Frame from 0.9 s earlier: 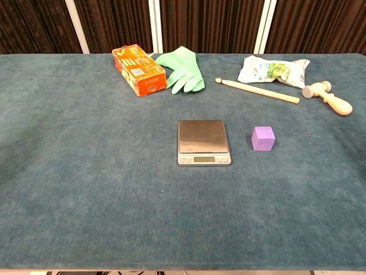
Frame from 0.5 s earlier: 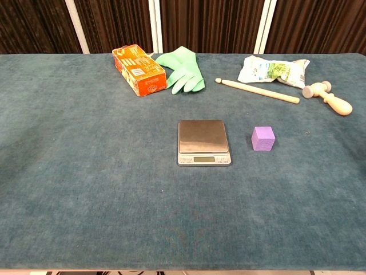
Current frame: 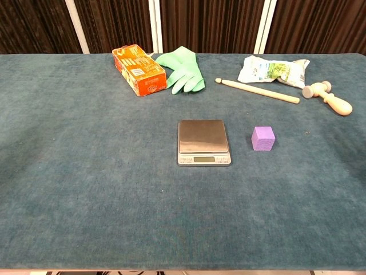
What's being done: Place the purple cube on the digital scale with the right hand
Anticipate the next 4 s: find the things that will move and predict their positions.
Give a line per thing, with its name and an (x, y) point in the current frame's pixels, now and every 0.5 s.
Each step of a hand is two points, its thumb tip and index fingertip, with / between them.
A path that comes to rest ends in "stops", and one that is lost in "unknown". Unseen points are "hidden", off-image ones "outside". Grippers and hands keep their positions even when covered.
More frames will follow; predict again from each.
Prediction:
purple cube: (263, 139) (263, 139) (263, 139) (262, 140) (260, 140) (243, 129) (211, 126) (198, 128) (198, 129)
right robot hand: outside (331, 116)/(306, 80) (299, 136)/(276, 106) (272, 150)/(255, 129) (264, 147)/(252, 131) (245, 136)/(236, 121) (213, 133)/(204, 117) (210, 141)/(188, 110) (246, 111)/(218, 60)

